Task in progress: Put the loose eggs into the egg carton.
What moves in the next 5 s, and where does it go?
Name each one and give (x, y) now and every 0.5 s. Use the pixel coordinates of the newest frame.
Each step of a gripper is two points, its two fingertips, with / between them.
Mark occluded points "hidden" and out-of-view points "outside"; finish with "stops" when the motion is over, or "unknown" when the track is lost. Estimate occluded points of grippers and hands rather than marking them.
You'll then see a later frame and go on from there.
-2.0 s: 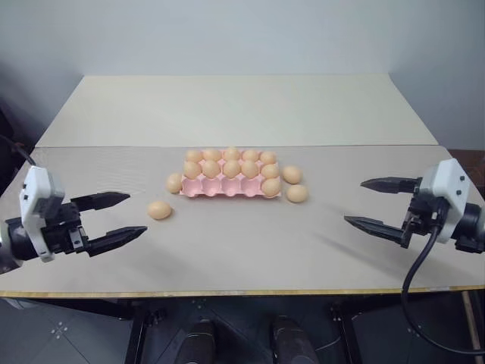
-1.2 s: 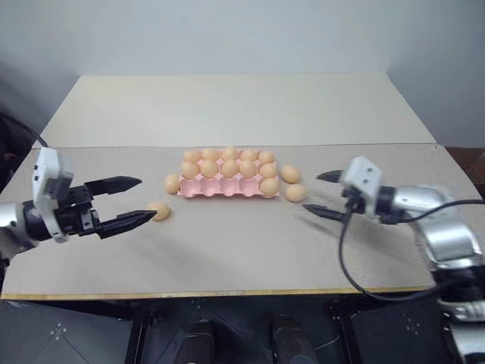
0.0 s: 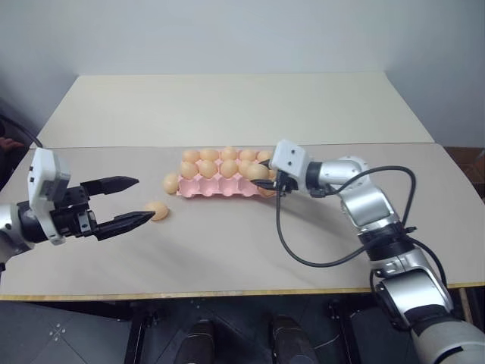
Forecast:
brown egg: (257, 173) (250, 184) (251, 184) (249, 184) (247, 184) (244, 184) (242, 184) (240, 184) hidden hidden hidden
brown egg: hidden hidden (291, 174) (289, 174) (288, 174) (287, 173) (274, 162) (243, 154) (221, 182) stops
left gripper: (139, 180)/(156, 212) (138, 185)/(154, 217) (128, 183)/(143, 213) (129, 182)/(145, 211) (131, 181)/(147, 209) (131, 181)/(148, 210) (131, 178)/(148, 207) (131, 177)/(147, 206) (130, 182)/(146, 209) (127, 187)/(144, 215) (122, 194)/(140, 224)
right gripper: (257, 163)/(249, 181) (257, 161)/(247, 191) (310, 151)/(294, 183) (307, 157)/(292, 186) (304, 164)/(289, 188) (296, 164)/(281, 182) (278, 154)/(265, 169) (246, 144)/(234, 163) (226, 173)/(214, 195) (255, 173)/(242, 201) (300, 183)/(289, 216)

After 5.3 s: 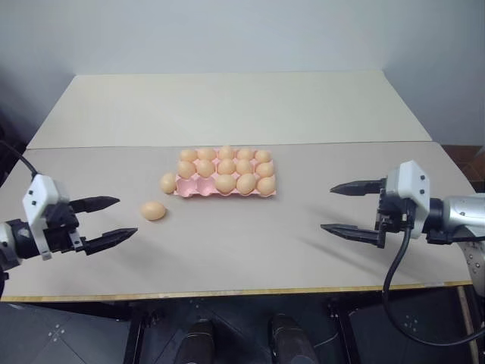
brown egg: (154, 210) (154, 210) (160, 207) (165, 193) (183, 189) (202, 185) (208, 184) stops
left gripper: (120, 199)/(138, 229) (141, 201)/(162, 224) (155, 201)/(169, 212) (160, 186)/(174, 200) (158, 170)/(175, 190) (156, 155)/(176, 180) (122, 175)/(145, 199) (129, 175)/(154, 193) (150, 166)/(175, 177) (156, 168)/(180, 178) (156, 171)/(176, 180)
right gripper: (330, 190)/(320, 226) (324, 193)/(315, 229) (326, 188)/(313, 223) (326, 186)/(311, 221) (326, 184)/(310, 219) (325, 182)/(309, 217) (328, 181)/(312, 216) stops

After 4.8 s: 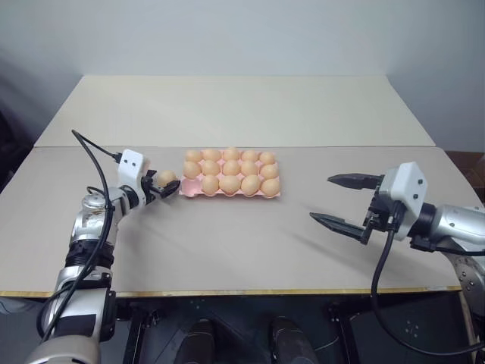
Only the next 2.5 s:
brown egg: (167, 180) (158, 179) (172, 167) (182, 176) (186, 184) (188, 187)
left gripper: (158, 171)/(180, 181) (153, 172)/(170, 177) (167, 160)/(184, 168) (158, 168)/(176, 184) (140, 175)/(158, 199) (125, 175)/(145, 206)
right gripper: (327, 180)/(309, 214) (327, 177)/(309, 211) (327, 176)/(308, 210) (329, 174)/(310, 207) (332, 172)/(314, 203) (331, 170)/(314, 202)

